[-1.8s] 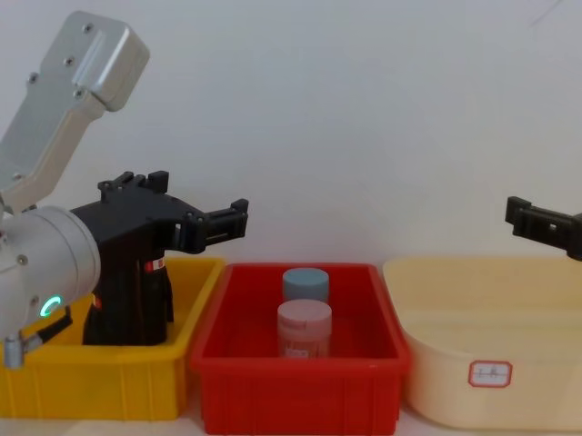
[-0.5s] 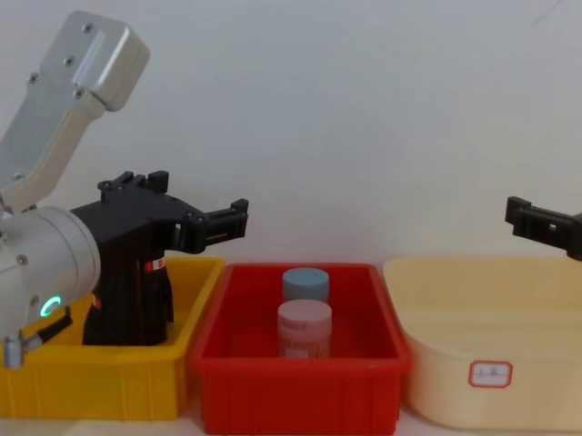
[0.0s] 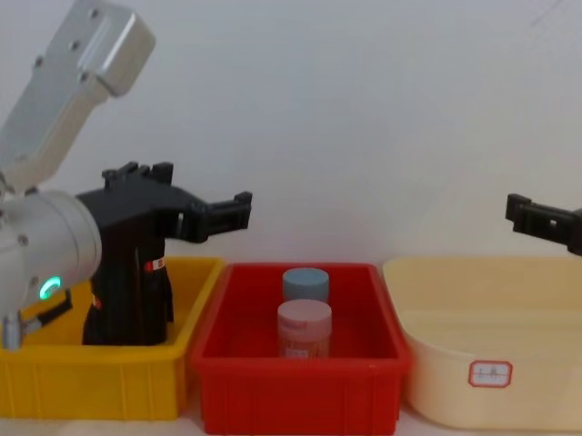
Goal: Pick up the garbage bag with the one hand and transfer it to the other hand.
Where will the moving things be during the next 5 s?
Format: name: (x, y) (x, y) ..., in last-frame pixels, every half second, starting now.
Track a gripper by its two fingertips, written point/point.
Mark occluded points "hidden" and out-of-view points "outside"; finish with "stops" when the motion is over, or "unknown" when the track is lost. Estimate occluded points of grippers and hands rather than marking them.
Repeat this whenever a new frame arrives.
left gripper: (246, 209)/(165, 176) (214, 128)/(134, 101) (123, 107)/(45, 86) (55, 145)/(8, 130) (53, 182)/(0, 172) (95, 200)/(25, 185) (123, 214)/(51, 198) (139, 230)/(68, 219) (154, 245)/(83, 236) (163, 255)/(88, 238) (165, 258)/(90, 240)
right gripper: (511, 209)/(580, 190) (497, 153)/(567, 145) (441, 134)/(508, 125) (377, 161)/(434, 152) (337, 200)/(386, 190) (320, 231)/(362, 221) (308, 249)/(347, 237) (298, 261)/(335, 248) (286, 273)/(323, 259) (273, 283)/(309, 268) (269, 297)/(304, 280)

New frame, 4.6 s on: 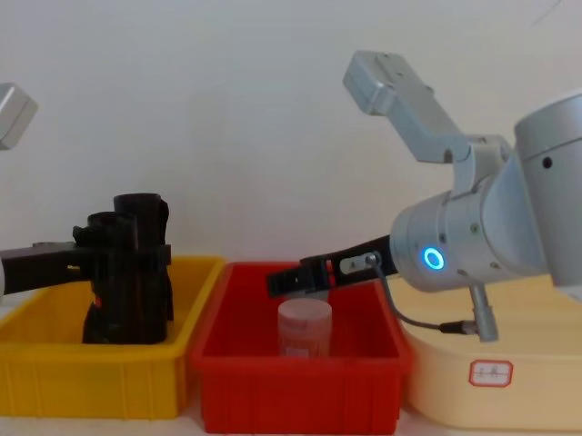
black garbage bag roll: (114, 297) (114, 297) (114, 297) (114, 297) (116, 297) (116, 297) (116, 297) (115, 287) (134, 183) (236, 116) (299, 100)
pink-lidded toothpick jar: (305, 344) (305, 344) (305, 344) (305, 344) (308, 342) (308, 342) (308, 342) (308, 332) (323, 229) (414, 163) (477, 175)
left gripper: (165, 257)/(89, 239) (166, 258)/(90, 240) (167, 260)/(90, 241) (163, 261)/(96, 243) (148, 261)/(117, 249) (149, 261)/(125, 252) (148, 261)/(125, 252) (149, 249)/(125, 241) (168, 139)/(145, 137) (267, 70)/(247, 71) (330, 53)/(312, 55)
right gripper: (270, 285)/(306, 270) (268, 299)/(304, 283) (266, 314)/(301, 296) (267, 325)/(298, 308) (278, 326)/(297, 313) (279, 327)/(296, 314) (279, 327)/(296, 314) (279, 316)/(297, 304) (296, 205)/(316, 196) (387, 140)/(408, 131) (446, 139)/(473, 130)

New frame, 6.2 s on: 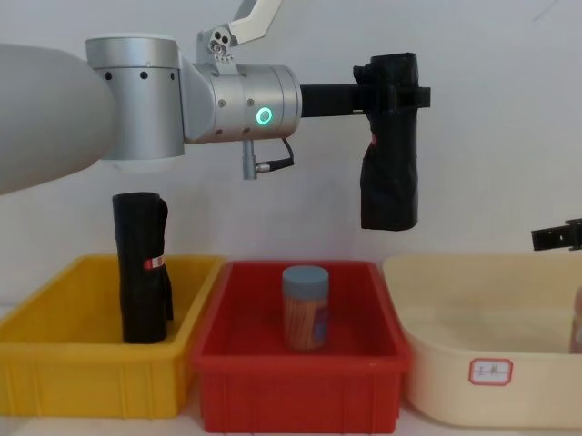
right gripper: (535, 240)/(580, 231) (499, 221)/(549, 213) (463, 203)/(517, 196) (412, 180)/(467, 175) (374, 166)/(429, 161) (362, 163)/(421, 156) (359, 166)/(417, 157) (353, 172)/(403, 164) (348, 178)/(389, 171) (349, 182)/(372, 176) (353, 182)/(368, 177)

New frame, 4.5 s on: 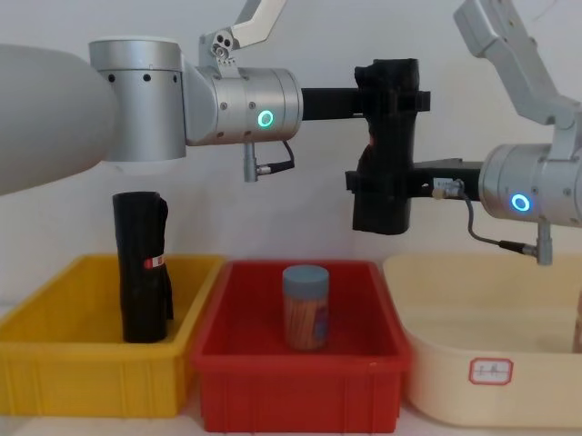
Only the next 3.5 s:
black garbage bag roll: (387, 147) (387, 148) (387, 149) (404, 150) (460, 160) (518, 211) (529, 284) (529, 287)
left gripper: (426, 101)/(409, 102) (426, 101)/(409, 102) (435, 101)/(404, 102) (444, 100)/(395, 103) stops
right gripper: (349, 182)/(372, 176) (353, 182)/(368, 177) (352, 183)/(367, 178) (371, 183)/(387, 178) (428, 191)/(445, 187) (488, 222)/(507, 216) (502, 235)/(525, 227) (503, 239)/(526, 231)

